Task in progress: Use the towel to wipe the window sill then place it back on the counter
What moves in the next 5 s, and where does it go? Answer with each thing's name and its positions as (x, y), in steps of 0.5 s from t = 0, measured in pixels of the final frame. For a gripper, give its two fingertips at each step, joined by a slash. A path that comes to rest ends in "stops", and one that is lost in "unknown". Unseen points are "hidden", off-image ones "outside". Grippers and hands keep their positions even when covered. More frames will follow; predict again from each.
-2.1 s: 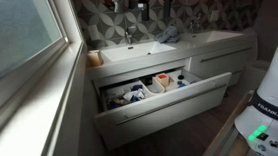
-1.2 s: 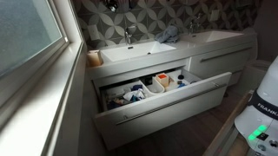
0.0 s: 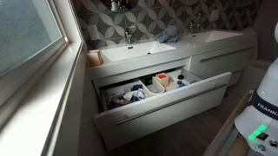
blue-grey striped towel: (168, 35) (168, 35) (168, 35) (168, 35) (168, 35) (168, 35) (168, 35) (166, 35) (163, 33) (158, 23) (146, 17)
gripper: (169, 6)/(156, 4) (174, 17)/(163, 15) (178, 26)/(167, 25) (178, 27)/(168, 25) (181, 32)/(171, 32) (177, 36)/(167, 36) (171, 37)/(163, 37) (167, 37)/(163, 37) (166, 31)/(163, 31) (161, 15)/(159, 13) (151, 9)/(148, 7)

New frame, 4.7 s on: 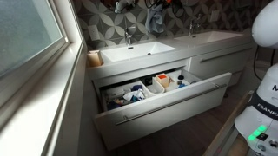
blue-grey striped towel: (155, 19) (143, 17) (143, 18) (132, 17) (111, 16) (104, 18) (97, 20) (84, 23) (76, 29) (71, 35) (69, 37)
gripper: (158, 11)/(155, 10) (148, 9)/(145, 7) (147, 10)/(145, 8) (140, 7)/(138, 5) outside outside (103, 3)/(101, 1) (88, 8)/(86, 8) (79, 23)/(78, 24) (74, 37)/(72, 37) (73, 37)/(72, 36)

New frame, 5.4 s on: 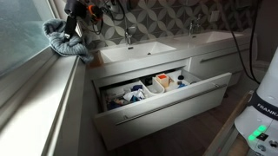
blue-grey striped towel: (66, 42) (67, 43) (69, 42) (71, 40) (74, 38) (75, 37) (75, 37) (73, 38) (71, 40) (69, 42) (68, 43)
gripper: (67, 45)/(67, 45) (68, 49)/(68, 48) (70, 45)/(70, 46) (72, 42)/(72, 44) (74, 40)/(74, 41) (77, 37)/(76, 39) (77, 37)/(76, 40) (72, 40)/(72, 42) (70, 43)/(69, 44) (69, 43)/(68, 44) (67, 44)/(67, 43)

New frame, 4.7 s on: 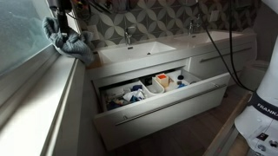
blue-grey striped towel: (68, 42) (68, 43) (68, 44) (67, 45) (64, 48) (63, 48) (66, 46) (69, 44) (69, 41) (67, 35) (73, 26)
gripper: (67, 44)/(67, 43) (68, 44)/(68, 43) (68, 46)/(67, 46) (66, 49)/(65, 49) (62, 53)/(63, 53) (61, 54)/(61, 55) (66, 49)/(65, 50) (69, 46)/(68, 48) (68, 42)/(66, 44) (64, 32)/(61, 34) (64, 23)/(60, 24)

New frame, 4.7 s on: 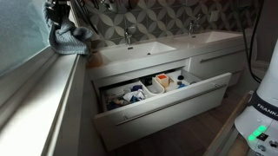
blue-grey striped towel: (66, 33) (79, 21) (92, 8) (111, 5) (130, 3) (149, 2) (160, 5) (163, 10) (165, 13) (164, 22) (163, 30)
gripper: (62, 29)/(59, 31) (70, 10)/(66, 11) outside outside outside outside outside outside outside (164, 10)/(161, 11) (163, 24)/(160, 24)

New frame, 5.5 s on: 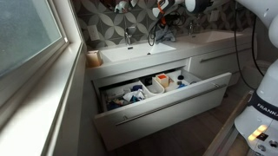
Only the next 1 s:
gripper: (169, 30)/(166, 31) (174, 29)/(169, 30) (176, 13)/(166, 17)

